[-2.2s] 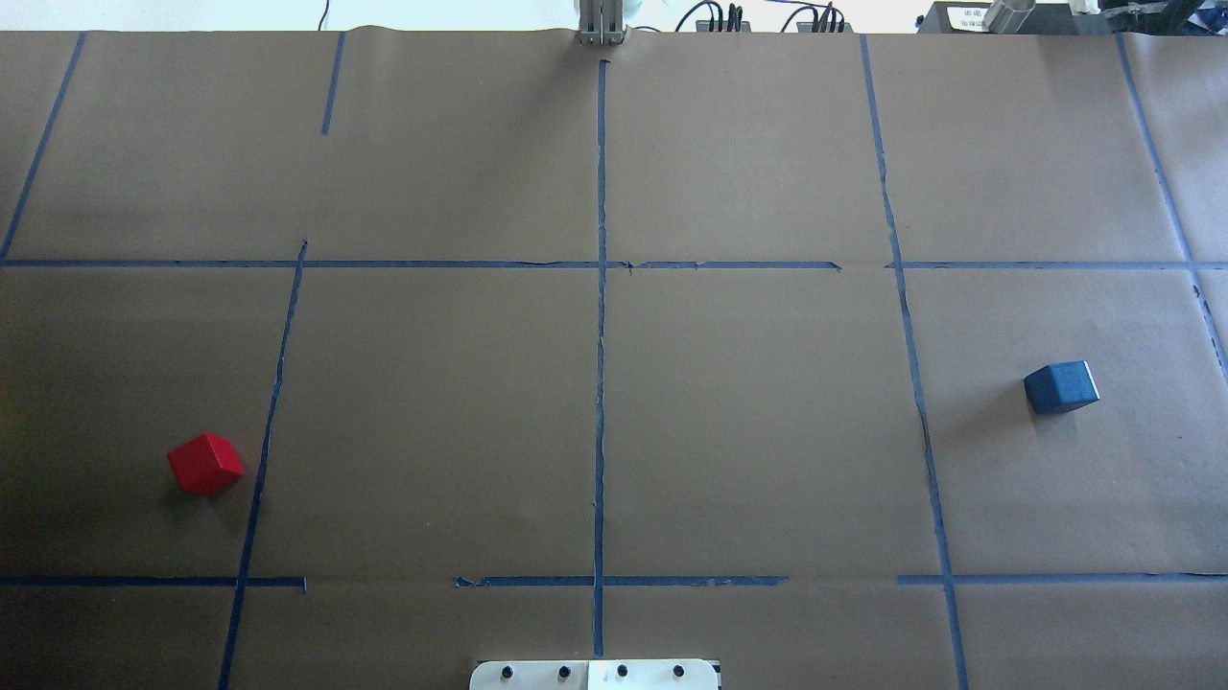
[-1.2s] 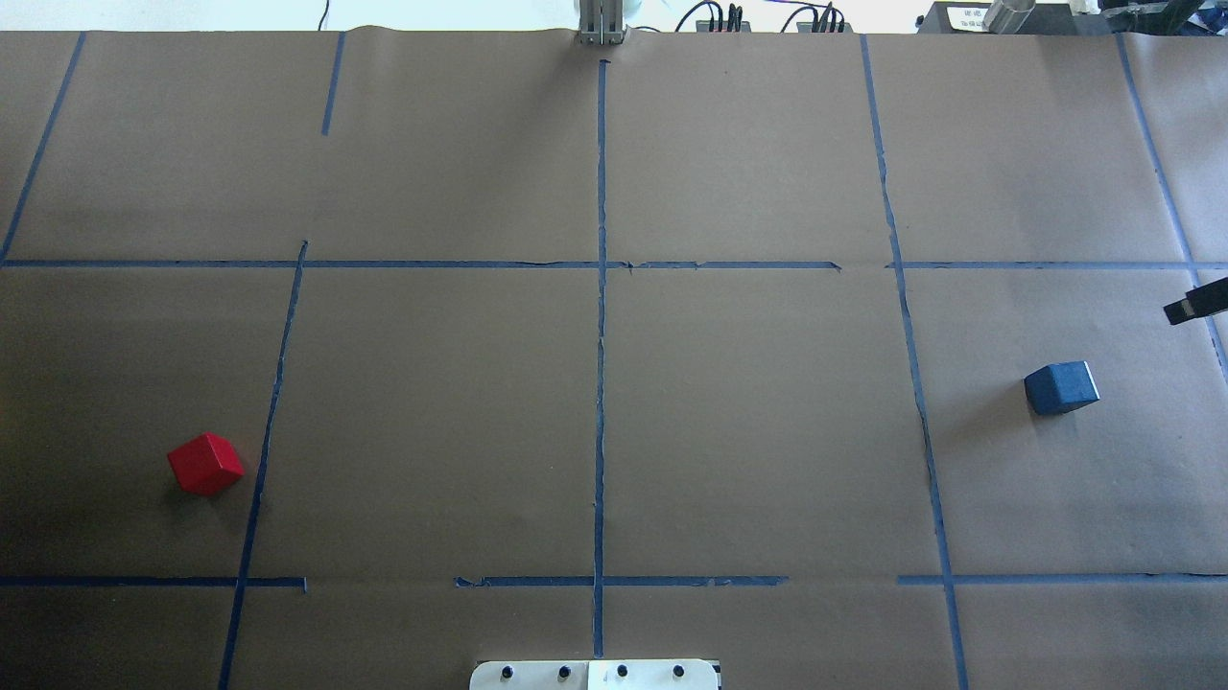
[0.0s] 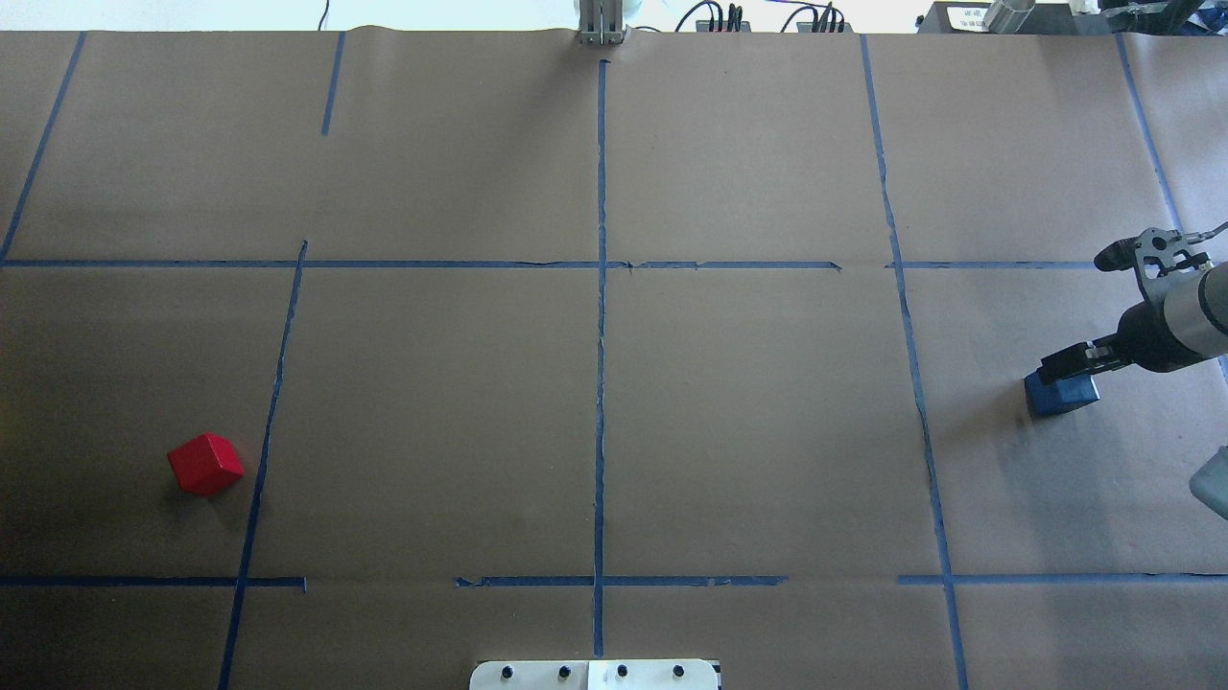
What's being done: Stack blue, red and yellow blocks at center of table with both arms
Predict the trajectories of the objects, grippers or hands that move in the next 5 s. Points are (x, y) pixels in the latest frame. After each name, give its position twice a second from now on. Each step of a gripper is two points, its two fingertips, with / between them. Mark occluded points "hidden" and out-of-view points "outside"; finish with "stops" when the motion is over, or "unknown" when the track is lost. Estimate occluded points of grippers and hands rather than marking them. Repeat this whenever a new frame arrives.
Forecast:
blue block: (1061, 387) (1063, 385) (1029, 375) (883, 353) (711, 345) (657, 354) (603, 363) stops
robot's right gripper: (1040, 377)/(1103, 364) (1037, 393)/(1090, 381) (1022, 381)/(1059, 373) (851, 354)/(889, 352) (655, 343)/(696, 344) (574, 359)/(614, 362) (570, 363)/(626, 368) (565, 327)/(635, 333) (695, 243)/(767, 241) (935, 190)/(1003, 172) (1206, 236)/outside

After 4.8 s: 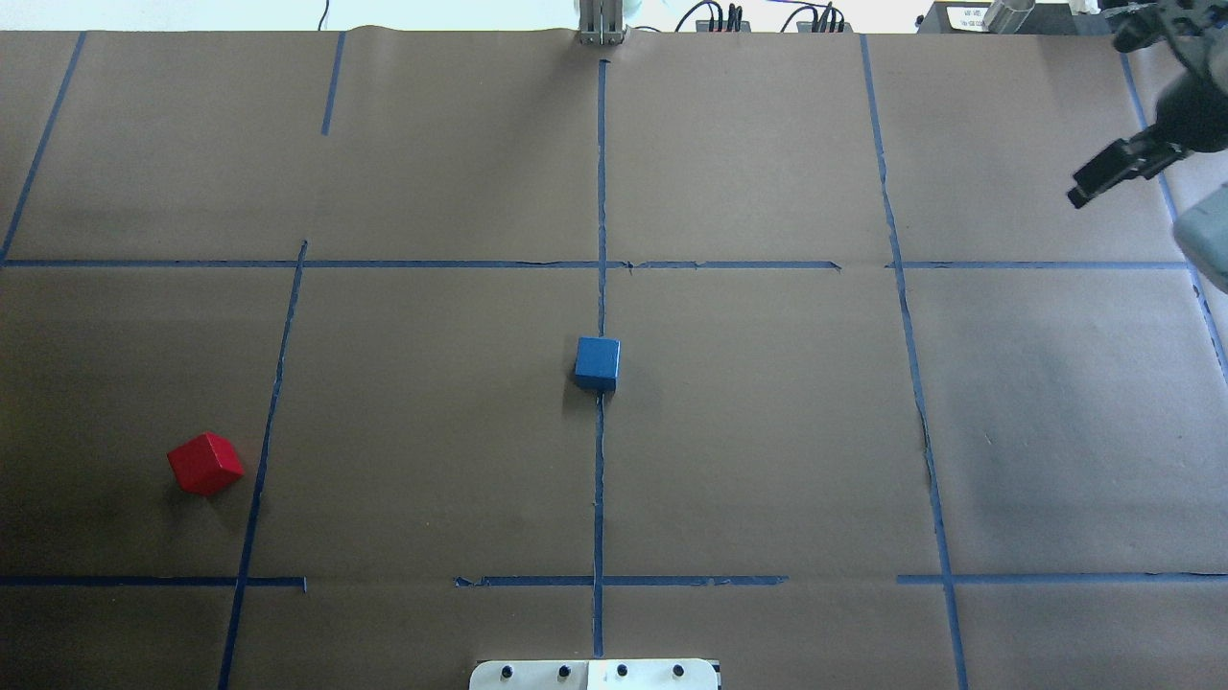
red block: (205, 464) (205, 464) (205, 464) (205, 464) (207, 466) (210, 469) (225, 467) (292, 442) (420, 393) (537, 362) (593, 354)
robot's left gripper: outside (24, 285)/(56, 343) (132, 334)/(153, 397) (175, 383)/(195, 449) (188, 423)/(207, 488) (199, 451)/(218, 506) (210, 459)/(223, 496) (269, 437)/(298, 463) (395, 387)/(437, 403) (523, 357)/(569, 366) (585, 358)/(629, 363)
robot's right gripper: (1073, 205)/(1138, 178) outside outside outside stops

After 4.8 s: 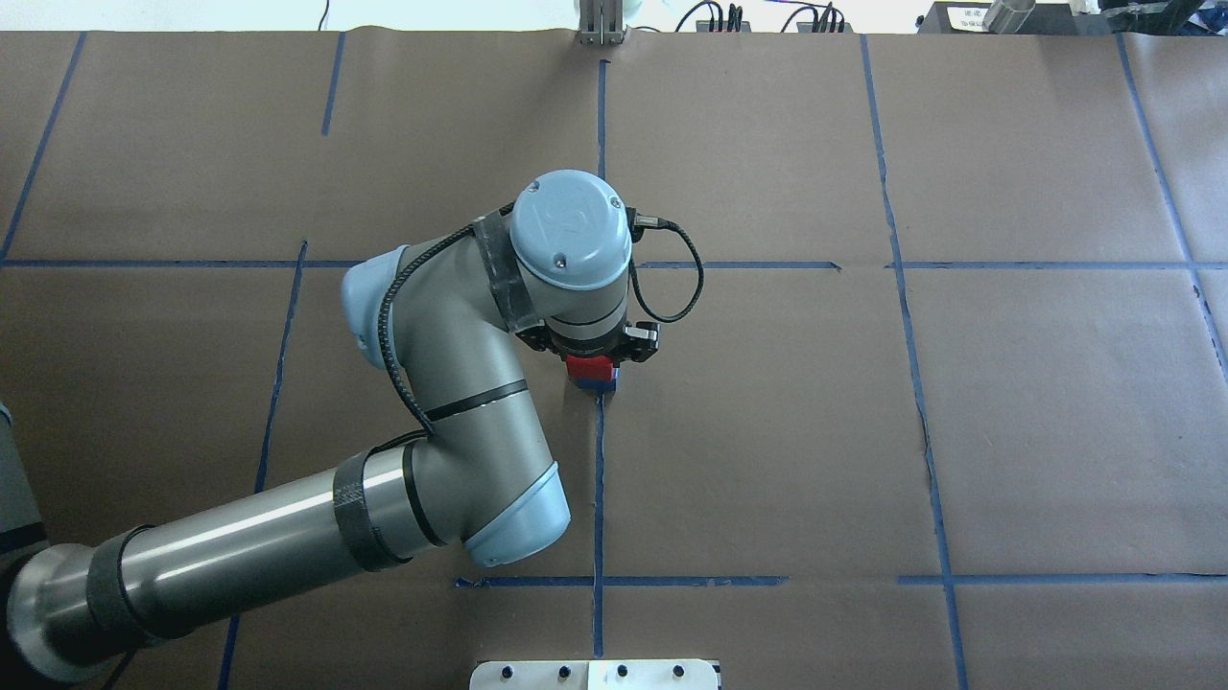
robot's left gripper: (566, 355)/(611, 361) (586, 359)/(631, 364) (583, 356)/(626, 361) (579, 353)/(623, 358) (575, 351)/(619, 358) (577, 351)/(620, 359) (575, 351)/(623, 358) (564, 335)/(625, 343) (407, 289)/(485, 300) (136, 270)/(205, 300) outside

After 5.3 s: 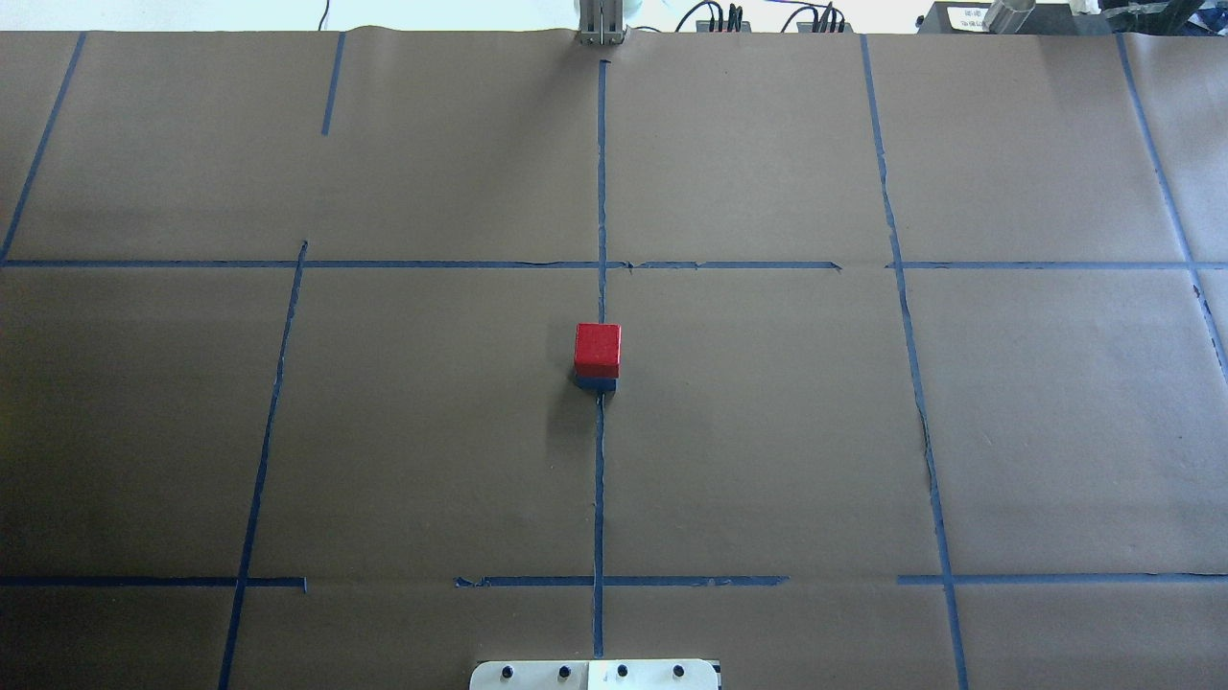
yellow block: hidden hidden hidden hidden hidden (81, 341) (185, 324) (368, 294) (503, 295) (583, 320) (599, 330)
robot's left gripper: outside outside outside outside outside outside/(20, 371) (175, 298)/(212, 304) (359, 251)/(403, 259) (495, 295)/(542, 306) (567, 316)/(612, 328) (577, 329)/(623, 340)

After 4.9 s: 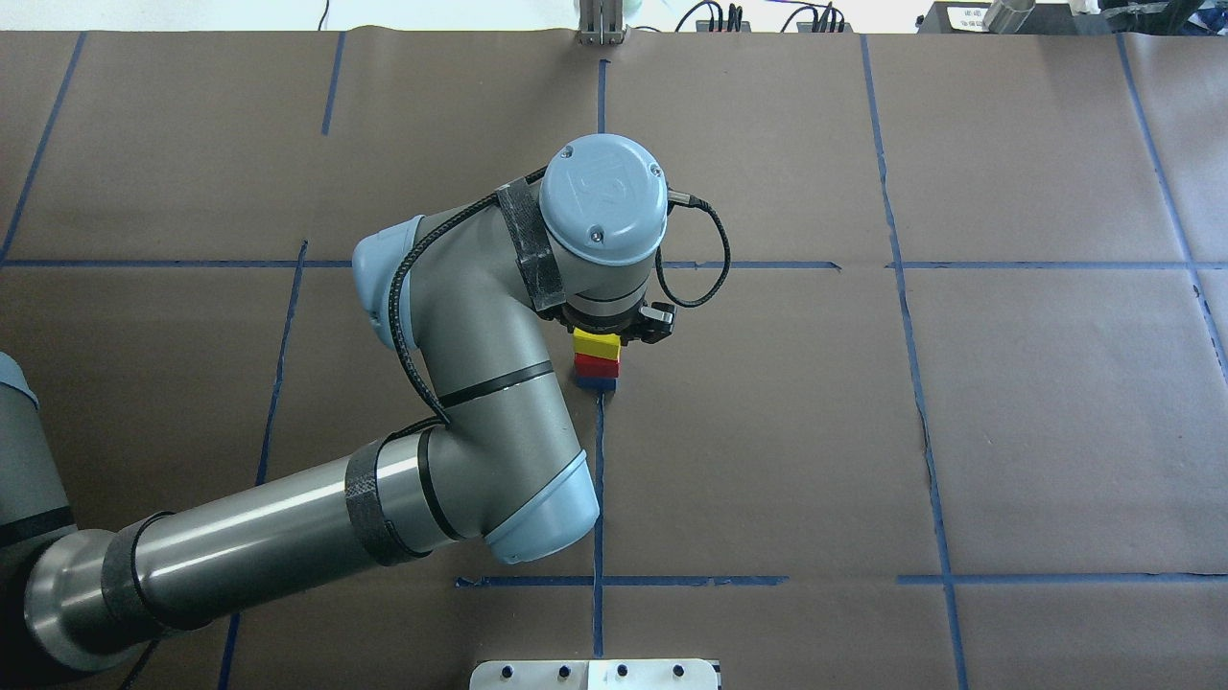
robot's left gripper: (577, 327)/(623, 338) (576, 334)/(622, 344) (577, 339)/(623, 348) (575, 339)/(621, 347) (566, 335)/(635, 347) (542, 304)/(625, 317) (342, 257)/(421, 281) outside/(75, 248) outside outside outside

